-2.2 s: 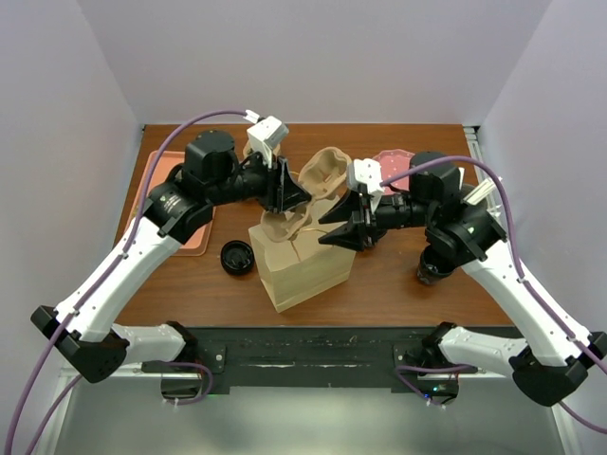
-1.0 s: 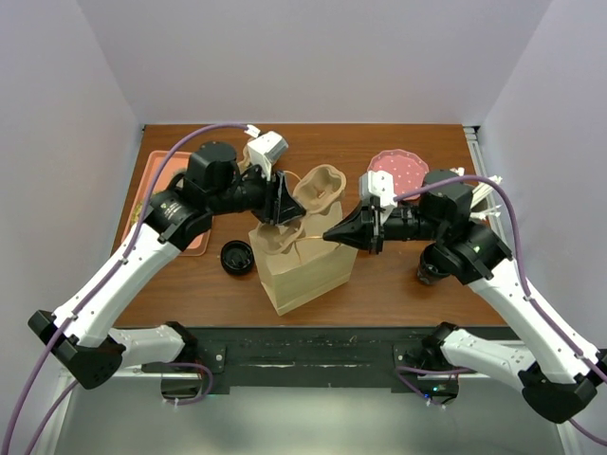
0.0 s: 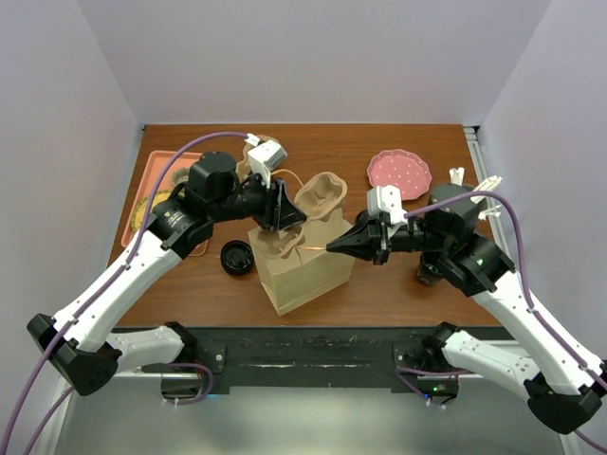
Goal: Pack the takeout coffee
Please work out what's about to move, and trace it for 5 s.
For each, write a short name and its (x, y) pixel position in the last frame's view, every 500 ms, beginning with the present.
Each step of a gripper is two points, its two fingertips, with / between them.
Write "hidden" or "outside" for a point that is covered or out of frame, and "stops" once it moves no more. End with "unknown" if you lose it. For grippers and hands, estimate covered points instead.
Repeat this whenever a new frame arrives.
brown paper bag: (303, 260) (302, 260) (294, 259) (286, 258) (282, 256) (279, 254) (278, 255) (278, 255) (278, 255) (278, 256) (282, 252)
pulp cup carrier: (302, 215) (302, 220) (294, 230) (287, 235) (285, 236) stops
robot's left gripper: (298, 209)/(305, 215) (304, 209)/(310, 215) (289, 225)/(295, 232) (284, 230)/(291, 237) (281, 230)/(288, 237) (277, 230)/(284, 237) (275, 232)/(282, 239) (275, 232)/(282, 239) (275, 236)/(282, 243) stops
robot's right gripper: (327, 246)/(327, 246) (327, 246)/(327, 246) (329, 243)/(329, 243) (328, 218)/(334, 205) (325, 202)/(334, 200) (329, 210)/(338, 208) (325, 218)/(334, 216) (327, 221)/(335, 217) (328, 219)/(328, 219) (332, 218)/(332, 218) (334, 219)/(334, 219)

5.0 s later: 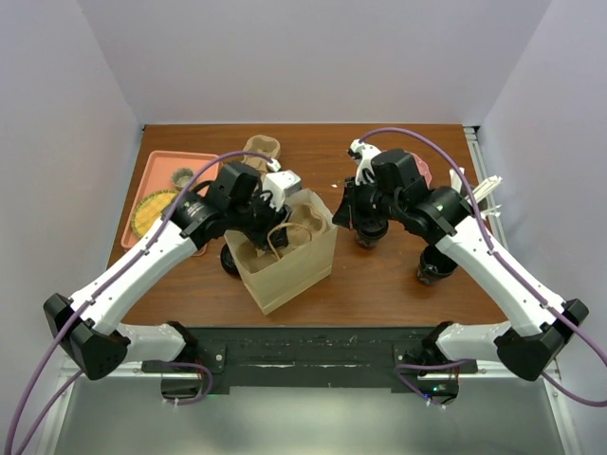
brown paper bag: (283, 252) (293, 249) (302, 246) (309, 246) (311, 240) (315, 228) (313, 240) (313, 228) (318, 227) (322, 246) (323, 244)
pulp cup carrier: (283, 239) (293, 246) (302, 249) (306, 247) (308, 243) (315, 227) hidden hidden hidden hidden hidden
robot's left gripper: (278, 233)/(287, 242) (281, 214)/(296, 227) (271, 181)/(293, 192) (241, 232)/(265, 233) (262, 248)/(269, 247) (269, 227)/(269, 227) (261, 218)/(272, 218) (274, 208)/(274, 208) (265, 226)/(276, 226) (256, 227)/(271, 226) (267, 243)/(281, 238)
robot's right gripper: (335, 219)/(335, 219) (341, 218)/(341, 218) (352, 210)/(353, 210) (345, 196)/(364, 194) (345, 205)/(347, 204) (355, 211)/(355, 211) (347, 207)/(355, 207) (350, 201)/(350, 201) (345, 215)/(356, 214) (354, 203)/(375, 203) (357, 193)/(381, 191)

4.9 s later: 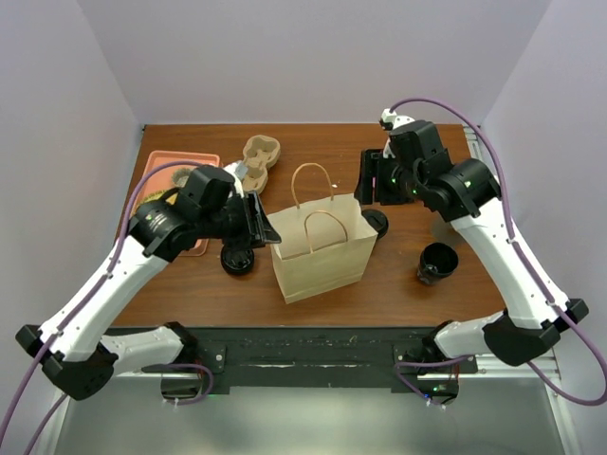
brown paper bag: (322, 246) (332, 236) (324, 230) (316, 230) (313, 227) (311, 234) (311, 237) (311, 238) (310, 239) (308, 246) (307, 255)
pulp cup carrier: hidden hidden (321, 240) (314, 237) (311, 230) (309, 232) (309, 233) (309, 234) (309, 234) (309, 238) (310, 246)
robot's left gripper: (265, 243)/(279, 239) (288, 216)/(288, 216) (274, 226)/(274, 226) (269, 217)/(269, 217) (268, 222)/(270, 223) (255, 233)/(267, 236) (257, 232)/(269, 235) (261, 230)/(269, 231) (265, 230)/(265, 230) (262, 237)/(262, 237) (263, 243)/(263, 243)
robot's right gripper: (357, 193)/(381, 192) (361, 193)/(385, 188) (360, 197)/(384, 191) (358, 230)/(378, 227) (357, 233)/(358, 233) (355, 239)/(355, 239) (356, 242)/(356, 242) (356, 245)/(356, 245) (355, 246)/(357, 246) (352, 196)/(370, 197) (373, 193)/(402, 194)

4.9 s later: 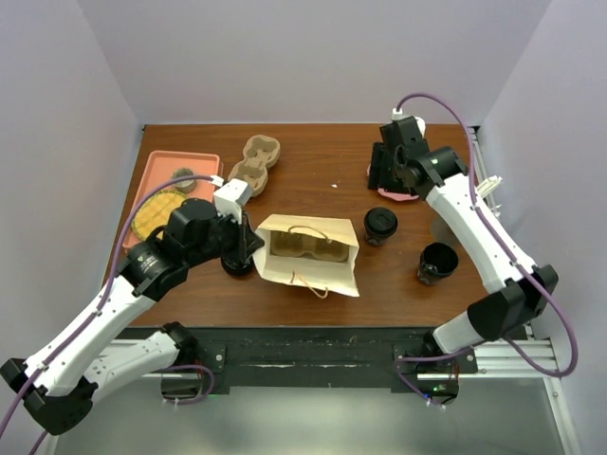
brown paper bag: (307, 254) (306, 262) (306, 261) (306, 260) (306, 260) (304, 261) (304, 261) (309, 256) (314, 251) (318, 248) (319, 249)
black lidded coffee cup: (379, 227) (379, 227) (380, 227) (380, 227) (381, 226) (382, 225) (380, 224) (358, 220) (337, 216) (321, 220) (319, 241)
robot's left gripper: (263, 241)/(263, 241) (262, 249)/(262, 249) (261, 251)/(261, 251) (262, 249)/(262, 249) (263, 248)/(263, 248) (264, 246)/(264, 246) (257, 240)/(257, 240) (266, 230)/(266, 230) (272, 233)/(272, 233) stops
robot's right gripper: (375, 184)/(401, 187) (368, 217)/(395, 213) (372, 221)/(398, 216) (370, 221)/(397, 216) (369, 221)/(397, 216) (371, 221)/(395, 216) (373, 209)/(397, 205) (337, 172)/(363, 160) (343, 190)/(360, 167) (339, 230)/(354, 205) (320, 252)/(336, 222)

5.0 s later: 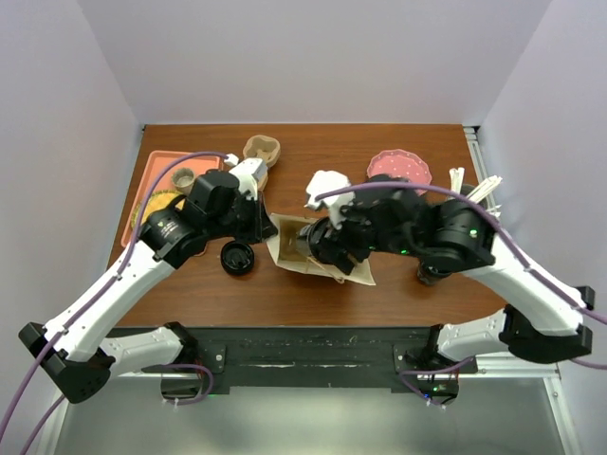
brown paper bag: (319, 248) (317, 253) (316, 259) (315, 262) (314, 266) (314, 270) (306, 263) (300, 258) stops
robot's left gripper: (276, 230)/(276, 230) (277, 242)/(277, 242) (274, 248)/(274, 248) (272, 249)/(272, 249) (272, 251)/(272, 251) (274, 255)/(274, 255) (262, 247)/(262, 247) (257, 247)/(257, 247) (260, 252)/(260, 252) stops
robot's right gripper: (322, 252)/(338, 222) (325, 259)/(338, 229) (320, 269)/(330, 240) (319, 274)/(328, 245) (324, 281)/(331, 253) (329, 282)/(337, 255) (314, 275)/(321, 249) (314, 263)/(321, 238) (320, 264)/(328, 239) (324, 259)/(334, 235) (323, 261)/(334, 237)

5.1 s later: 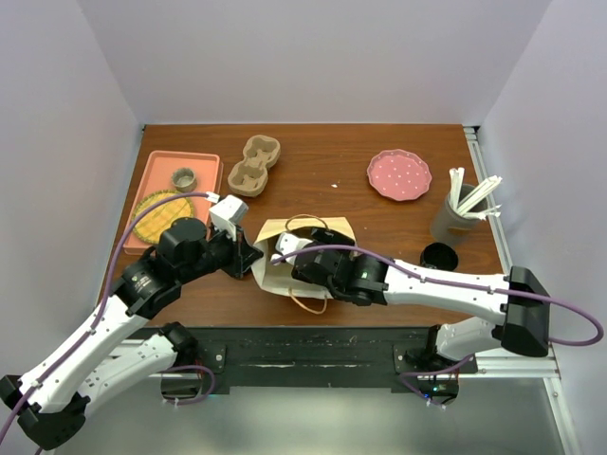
brown paper bag: (303, 258) (303, 254) (302, 252) (301, 252) (299, 252) (299, 251) (300, 248) (303, 242) (304, 236) (305, 233) (305, 228)
robot's left gripper: (262, 252)/(262, 252) (263, 251)/(263, 251) (263, 251)/(263, 251) (262, 251)/(262, 251) (262, 252)/(262, 252) (262, 252)/(262, 252) (267, 251)/(267, 251) (272, 248)/(272, 248) stops
robot's right gripper: (322, 261)/(333, 237) (320, 256)/(332, 233) (314, 255)/(325, 231) (314, 254)/(325, 231) (312, 254)/(323, 231) (310, 255)/(324, 228) (312, 251)/(326, 224) (314, 247)/(329, 219) (314, 241)/(332, 212) (314, 237)/(333, 209) (314, 230)/(335, 202)

